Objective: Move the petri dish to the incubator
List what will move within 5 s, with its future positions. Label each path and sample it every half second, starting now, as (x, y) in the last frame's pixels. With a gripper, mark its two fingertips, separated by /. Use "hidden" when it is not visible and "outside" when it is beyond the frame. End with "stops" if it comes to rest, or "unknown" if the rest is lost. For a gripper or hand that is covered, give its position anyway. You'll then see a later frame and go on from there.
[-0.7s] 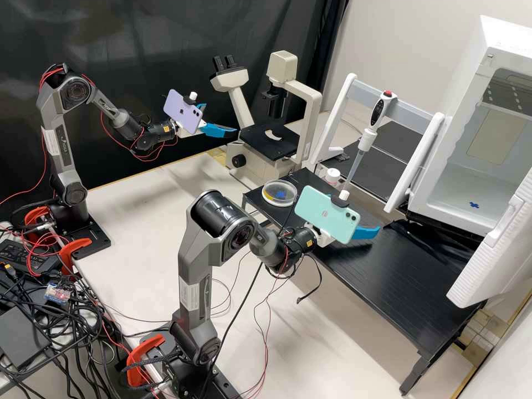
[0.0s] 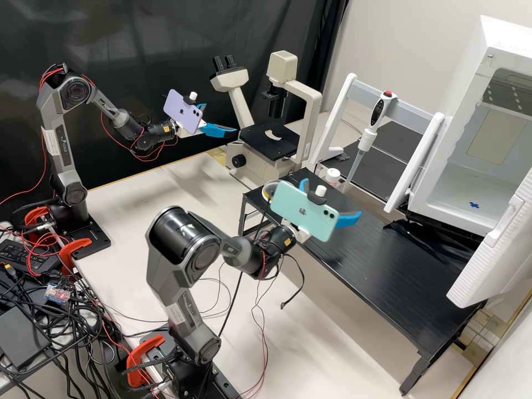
clear petri dish: (279, 193) (279, 193) (279, 193) (279, 193) (279, 193) (279, 193) (312, 208) (387, 224) (441, 234) (462, 231) (469, 211)
robot's right gripper: (358, 214)/(312, 183) (308, 189)/(259, 171) (295, 199)/(268, 189) (297, 201)/(271, 190) (297, 201)/(271, 190) (297, 200)/(271, 190) (322, 210)/(295, 198) (403, 238)/(377, 215) (460, 241)/(435, 217) (479, 244)/(454, 217) (486, 219)/(458, 193)

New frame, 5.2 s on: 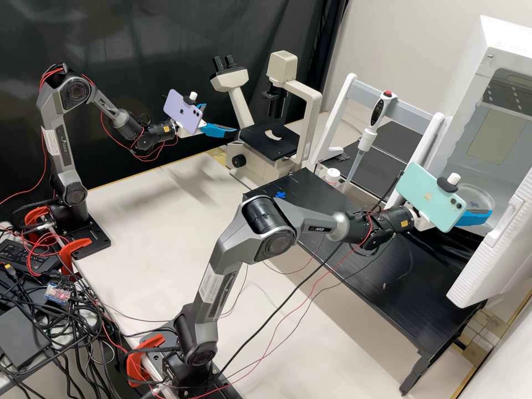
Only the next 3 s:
robot's right gripper: (490, 213)/(462, 189) (496, 221)/(470, 198) (493, 215)/(466, 195) (508, 230)/(462, 193) (502, 232)/(457, 195) (504, 252)/(459, 209) (464, 254)/(417, 208)

